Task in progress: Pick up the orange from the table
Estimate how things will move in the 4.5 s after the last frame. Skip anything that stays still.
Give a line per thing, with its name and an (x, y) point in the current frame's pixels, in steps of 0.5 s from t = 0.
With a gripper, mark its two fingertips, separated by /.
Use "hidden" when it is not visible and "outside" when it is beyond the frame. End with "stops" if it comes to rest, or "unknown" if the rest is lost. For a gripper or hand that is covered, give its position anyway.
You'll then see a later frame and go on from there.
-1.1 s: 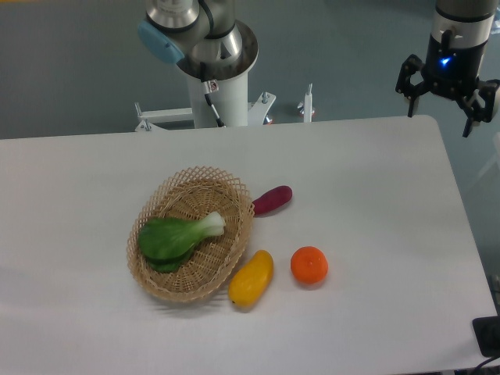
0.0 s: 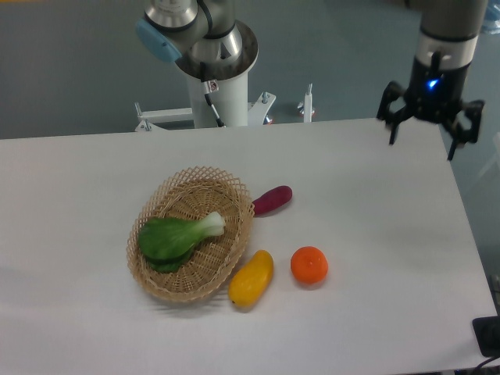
orange: (309, 266) (309, 266) (309, 266) (309, 266) (309, 266) (309, 266) (309, 266) (318, 262) (354, 239) (388, 204)
gripper: (450, 153)/(397, 139) (392, 202)/(344, 185) (363, 234)/(317, 220) (342, 256)/(299, 243) (332, 262)/(290, 250) (331, 269)/(289, 258) (329, 270)/(290, 260) (322, 268)/(301, 263) (365, 249)/(339, 242) (409, 200)/(383, 189)

